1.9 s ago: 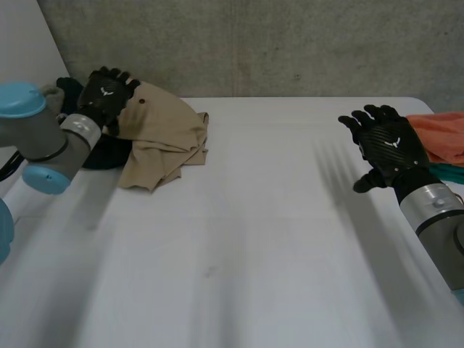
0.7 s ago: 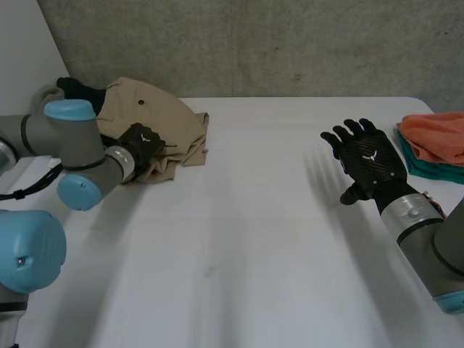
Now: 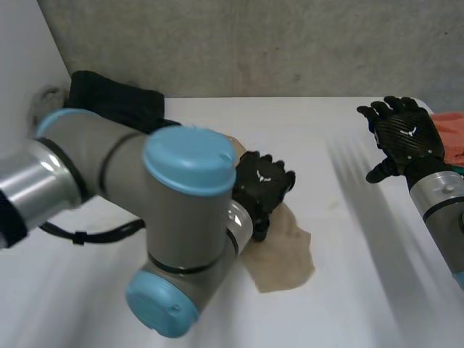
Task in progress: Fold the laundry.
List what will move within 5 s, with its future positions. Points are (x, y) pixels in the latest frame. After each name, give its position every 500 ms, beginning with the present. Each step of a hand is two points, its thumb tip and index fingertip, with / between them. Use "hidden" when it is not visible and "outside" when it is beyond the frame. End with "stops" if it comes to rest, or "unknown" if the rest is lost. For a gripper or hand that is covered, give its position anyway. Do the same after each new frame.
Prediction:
khaki shorts: (231, 203) (231, 203) (231, 202) (211, 193) (205, 198) (208, 202) (217, 204) (253, 222) (274, 232) (273, 216) (271, 176)
left black-gloved robot hand: (259, 239)/(292, 176) (163, 252)/(182, 201) (167, 223)/(183, 194) (255, 189)/(286, 130) (214, 185)/(241, 110) (146, 202)/(163, 146) (128, 216)/(143, 188) (154, 219)/(171, 188) (156, 225)/(176, 192) (140, 211)/(159, 180) (148, 159)/(163, 133)
right black-gloved robot hand: (368, 179)/(358, 109) (350, 193)/(336, 124) (349, 201)/(331, 133) (362, 193)/(348, 124) (350, 193)/(331, 121) (308, 212)/(289, 154) (274, 231)/(260, 192) (311, 213)/(294, 167) (348, 201)/(326, 153) (367, 181)/(342, 140) (359, 136)/(340, 102)

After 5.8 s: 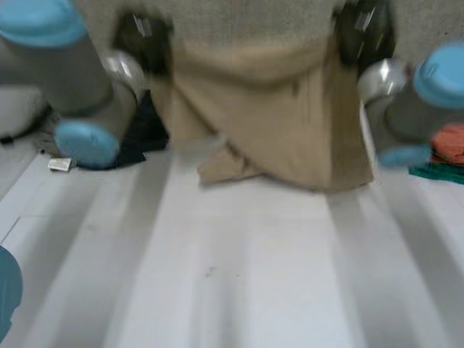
khaki shorts: (267, 112) (244, 86) (239, 164) (242, 181) (244, 195) (246, 209) (243, 168) (239, 126) (240, 138) (251, 245) (245, 245)
left black-gloved robot hand: (161, 75)/(171, 58) (133, 92)/(140, 76) (126, 205)/(142, 166) (126, 232)/(145, 193) (132, 249)/(153, 218) (138, 267)/(161, 243) (137, 209)/(155, 187) (136, 150)/(150, 130) (137, 168)/(153, 148) (141, 319)/(170, 296) (170, 210)/(205, 171)
right black-gloved robot hand: (347, 65)/(336, 40) (337, 73)/(325, 53) (323, 203)/(304, 166) (331, 230)/(309, 192) (340, 243)/(318, 212) (349, 256)/(326, 232) (343, 197)/(323, 173) (336, 137)/(321, 114) (336, 151)/(321, 130) (348, 294)/(325, 279) (349, 267)/(321, 243)

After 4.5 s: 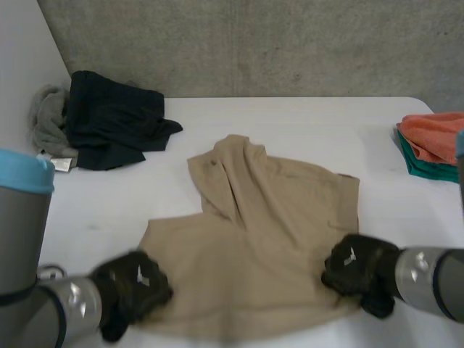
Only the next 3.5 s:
khaki shorts: (251, 245) (245, 245) (244, 244) (228, 238) (228, 238) (227, 237) (223, 235) (220, 233)
left black-gloved robot hand: (141, 319)/(170, 296) (170, 210)/(205, 171) (194, 194)/(215, 176) (147, 192)/(169, 165) (166, 201)/(184, 175) (159, 190)/(177, 167) (136, 187)/(158, 158) (120, 212)/(140, 165)
right black-gloved robot hand: (348, 294)/(325, 279) (349, 267)/(321, 243) (341, 256)/(315, 231) (336, 263)/(307, 237) (336, 263)/(307, 237) (334, 263)/(307, 238) (326, 255)/(301, 231) (307, 217)/(288, 196)

